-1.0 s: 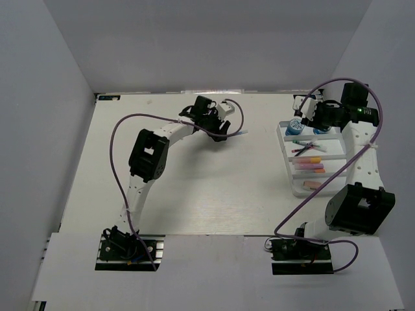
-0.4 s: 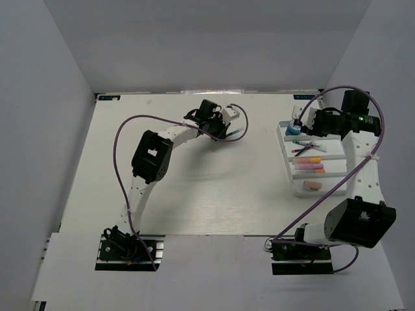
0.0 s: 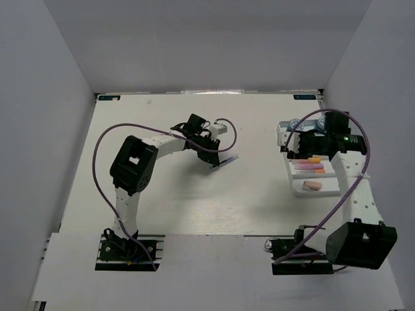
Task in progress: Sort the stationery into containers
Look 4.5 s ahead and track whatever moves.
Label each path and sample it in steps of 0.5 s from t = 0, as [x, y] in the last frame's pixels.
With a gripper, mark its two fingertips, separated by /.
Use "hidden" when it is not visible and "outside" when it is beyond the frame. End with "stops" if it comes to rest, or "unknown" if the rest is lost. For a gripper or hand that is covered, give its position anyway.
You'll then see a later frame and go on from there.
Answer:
blue pen: [224, 162] [226, 164] [228, 167] hidden hidden hidden [305, 149] stops
robot's left gripper: [219, 164]/[219, 164] [224, 165]/[225, 165] [226, 168]/[227, 168] [227, 168]/[228, 168] [212, 158]/[217, 156] [210, 159]/[216, 158] [210, 160]/[216, 159] [210, 160]/[217, 159] [201, 156]/[211, 155] [163, 143]/[180, 144]
robot's right gripper: [286, 150]/[287, 140] [235, 159]/[232, 148] [231, 172]/[228, 163] [230, 167]/[230, 167] [270, 146]/[270, 146] [313, 139]/[313, 139] [311, 142]/[311, 142] [309, 145]/[308, 141] [307, 142]/[306, 134] [299, 129]/[312, 117]

